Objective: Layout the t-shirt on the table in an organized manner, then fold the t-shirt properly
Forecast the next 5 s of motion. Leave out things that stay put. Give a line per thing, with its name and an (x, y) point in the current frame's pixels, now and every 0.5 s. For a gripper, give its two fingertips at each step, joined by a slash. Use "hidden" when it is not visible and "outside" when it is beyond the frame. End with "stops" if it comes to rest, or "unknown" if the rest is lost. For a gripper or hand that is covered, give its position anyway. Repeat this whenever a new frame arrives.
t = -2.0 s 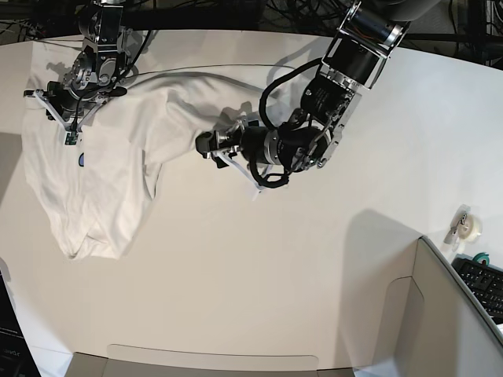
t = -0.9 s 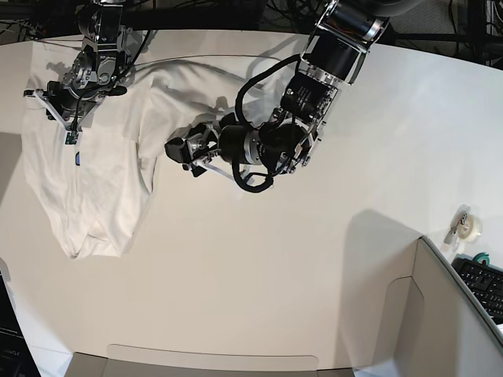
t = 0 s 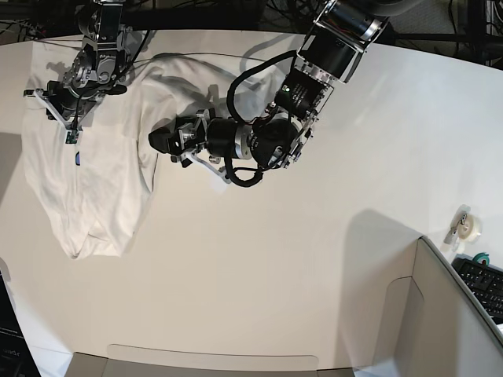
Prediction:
white printed t-shirt: (118, 129) (119, 130) (145, 139) (176, 152) (189, 162) stops
robot's left gripper: (161, 134)/(147, 142) (157, 142)/(156, 142) (227, 214)/(226, 215) (293, 284)/(293, 285) (346, 299)/(345, 299) (370, 279)/(345, 287) (343, 207)/(320, 208) (330, 143)/(319, 143) (377, 114)/(367, 128) (335, 83)/(330, 99) (316, 82)/(313, 99)
robot's right gripper: (64, 104)/(62, 104) (64, 104)/(62, 104) (64, 104)/(62, 104) (65, 103)/(62, 103) (65, 101)/(62, 101) (68, 101)/(65, 101) (62, 133)/(59, 132) (59, 110)/(56, 109) stops

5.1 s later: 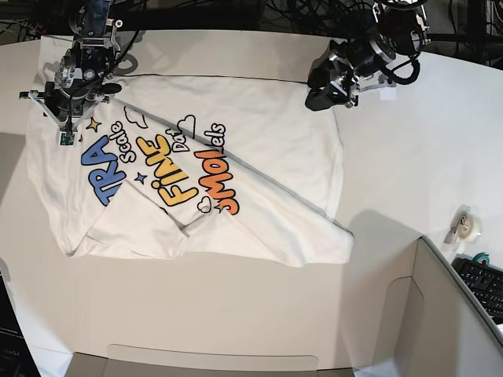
robot's left gripper: (312, 87)/(310, 104) (309, 89)/(308, 106) (320, 82)/(318, 99) (317, 71)/(315, 87) (316, 77)/(313, 93) (315, 90)/(315, 106) (362, 104)/(365, 118) (348, 102)/(347, 116) (323, 105)/(321, 125) (298, 111)/(293, 131) (339, 111)/(341, 131)

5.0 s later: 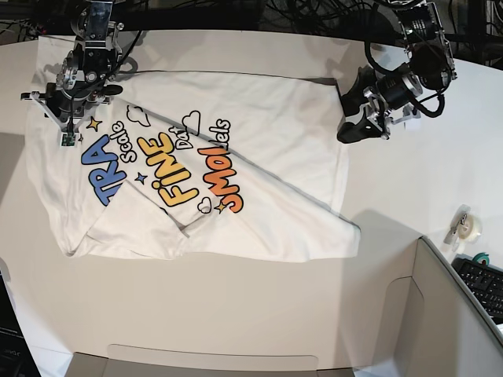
robot's left gripper: (339, 111)/(341, 131) (327, 106)/(326, 126) (302, 107)/(300, 127) (304, 122)/(302, 140) (334, 129)/(335, 148) (329, 115)/(331, 136) (314, 111)/(314, 133) (293, 109)/(292, 133) (310, 120)/(312, 142) (339, 128)/(343, 151) (347, 148)/(348, 153)

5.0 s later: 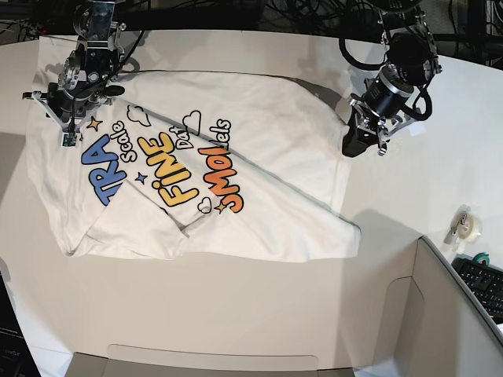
white printed t-shirt: (193, 163) (193, 163) (193, 163) (193, 163) (193, 163) (193, 163) (193, 163) (194, 163) (195, 161) (197, 156) (198, 154)
robot's left gripper: (347, 148)/(348, 153) (332, 118)/(333, 135) (331, 115)/(331, 125) (330, 118)/(329, 120) (334, 117)/(333, 119) (333, 111)/(333, 113) (333, 111)/(333, 113) (333, 112)/(333, 113) (338, 107)/(337, 108) (352, 97)/(351, 98) (360, 93)/(359, 95)
robot's right gripper: (62, 110)/(59, 110) (65, 110)/(62, 109) (65, 110)/(62, 110) (64, 120)/(59, 119) (50, 115)/(29, 109) (9, 101)/(4, 86) (38, 105)/(35, 90) (55, 104)/(52, 91) (63, 92)/(62, 91) (61, 86)/(61, 85) (60, 85)/(60, 85)

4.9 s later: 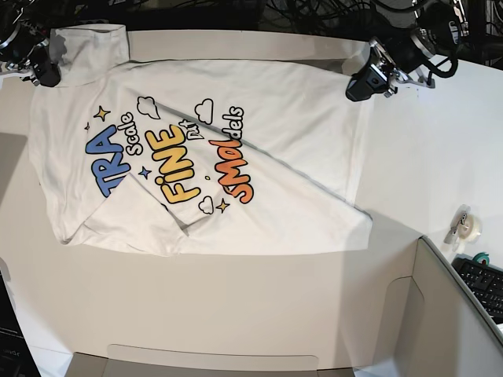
robot's left gripper: (351, 92)/(351, 93) (370, 93)/(370, 94) (380, 90)/(379, 92) (377, 88)/(376, 94) (382, 85)/(380, 97) (366, 78)/(358, 88) (363, 78)/(354, 88) (383, 78)/(374, 88) (400, 80)/(393, 91) (374, 61)/(368, 72) (368, 73)/(363, 85)

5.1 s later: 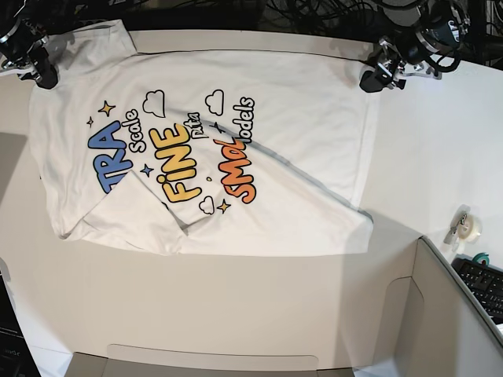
white printed t-shirt: (201, 148) (201, 148) (201, 148) (202, 149) (204, 149) (205, 149) (210, 158) (217, 171) (224, 185) (223, 188) (222, 189)
robot's left gripper: (368, 74)/(363, 86) (361, 84)/(358, 96) (358, 84)/(358, 84) (361, 84)/(361, 85) (372, 93)/(372, 93) (373, 102)/(373, 102) (395, 104)/(395, 105) (396, 137)/(396, 137) (400, 161)/(400, 162) (381, 173)/(381, 173) (384, 182)/(384, 183)
robot's right gripper: (59, 82)/(59, 82) (59, 83)/(59, 82) (58, 84)/(58, 83) (69, 84)/(69, 83) (67, 75)/(66, 75) (52, 75)/(51, 75) (57, 75)/(57, 75) (71, 108)/(71, 107) (80, 161)/(79, 160) (90, 157)/(89, 156) (77, 156)/(76, 155)

